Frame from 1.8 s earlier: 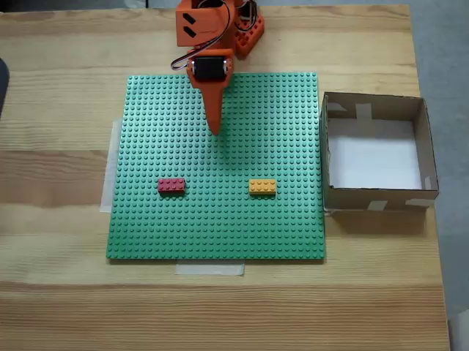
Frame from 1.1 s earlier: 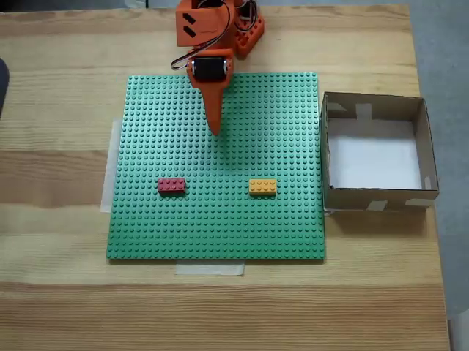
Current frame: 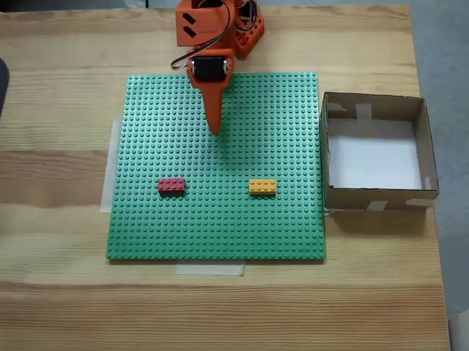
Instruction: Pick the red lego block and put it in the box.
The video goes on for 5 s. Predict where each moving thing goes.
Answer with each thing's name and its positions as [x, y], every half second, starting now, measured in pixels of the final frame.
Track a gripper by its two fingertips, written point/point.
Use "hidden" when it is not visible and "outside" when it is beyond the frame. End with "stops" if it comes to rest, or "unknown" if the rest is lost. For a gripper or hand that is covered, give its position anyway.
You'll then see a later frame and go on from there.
orange gripper: [215, 133]/[215, 131] [215, 133]/[215, 131] [215, 133]/[215, 131] [215, 133]/[215, 131] [215, 133]/[215, 131] [215, 133]/[215, 131] [217, 134]/[217, 131] [216, 134]/[216, 132] [210, 129]/[210, 127] [183, 125]/[184, 123] [171, 151]/[173, 136]

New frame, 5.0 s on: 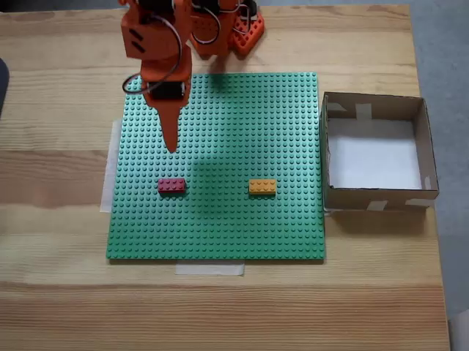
red lego block: [171, 186] [171, 186] [171, 186] [171, 186] [171, 186] [170, 183] [165, 176] [160, 169] [184, 145] [248, 119] [315, 102]
orange gripper: [171, 151]/[173, 136] [168, 167]/[170, 148] [163, 183]/[166, 160] [163, 197]/[166, 172] [171, 203]/[172, 179] [170, 199]/[171, 178] [164, 189]/[166, 171] [157, 179]/[160, 164] [183, 155]/[184, 141] [250, 128]/[247, 115] [320, 110]/[313, 99]

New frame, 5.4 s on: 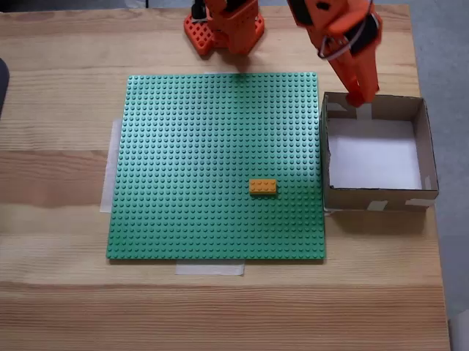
red lego block: [362, 93] [382, 128] [383, 141] [382, 146] [385, 153] [392, 160] stops
orange gripper: [370, 101]/[358, 90] [390, 134]/[378, 124] [391, 147]/[379, 138] [390, 152]/[378, 143] [392, 156]/[377, 146] [395, 161]/[374, 149] [371, 138]/[364, 132] [280, 133]/[279, 130] [235, 129]/[235, 127] [212, 127]/[212, 125] [210, 136]/[210, 134]

